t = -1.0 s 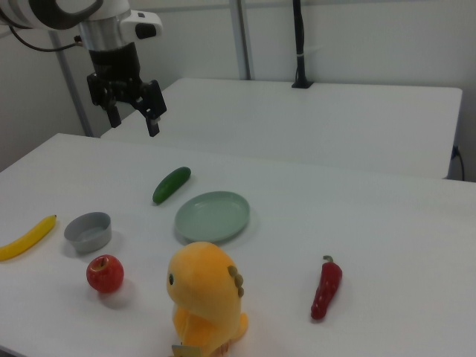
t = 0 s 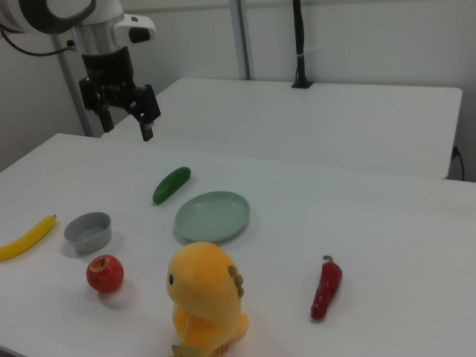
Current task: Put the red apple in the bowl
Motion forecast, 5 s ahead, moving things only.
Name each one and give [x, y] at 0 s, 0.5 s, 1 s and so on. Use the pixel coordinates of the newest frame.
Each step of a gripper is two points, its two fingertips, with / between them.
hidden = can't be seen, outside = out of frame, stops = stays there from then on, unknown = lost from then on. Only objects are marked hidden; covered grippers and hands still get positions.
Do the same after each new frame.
red apple: [105, 274] [105, 274] [105, 274] [105, 274] [105, 274] [105, 274] [105, 274] [105, 274] [106, 273] [107, 273] [105, 264]
gripper: [148, 139]/[113, 131] [147, 153]/[110, 146] [131, 168]/[94, 163] [135, 194]/[99, 189] [128, 229]/[90, 224] [119, 248]/[82, 244] [121, 264]/[84, 261] [123, 271]/[86, 268] [122, 275]/[91, 273] [121, 274]/[93, 272] [122, 270]/[93, 268]

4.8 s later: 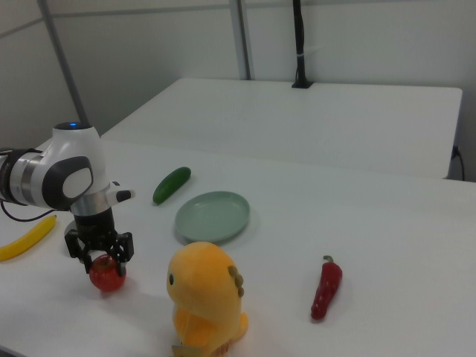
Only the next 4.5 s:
red apple: [107, 273] [102, 251] [97, 230] [93, 213] [94, 213] [86, 222] [82, 226] stops
gripper: [121, 274]/[93, 272] [125, 250]/[97, 248] [114, 228]/[86, 228] [110, 211]/[83, 211] [107, 211]/[81, 212] [100, 209]/[67, 211] [99, 208]/[66, 210] [108, 194]/[75, 193] [132, 179]/[99, 175] [138, 164]/[105, 157]

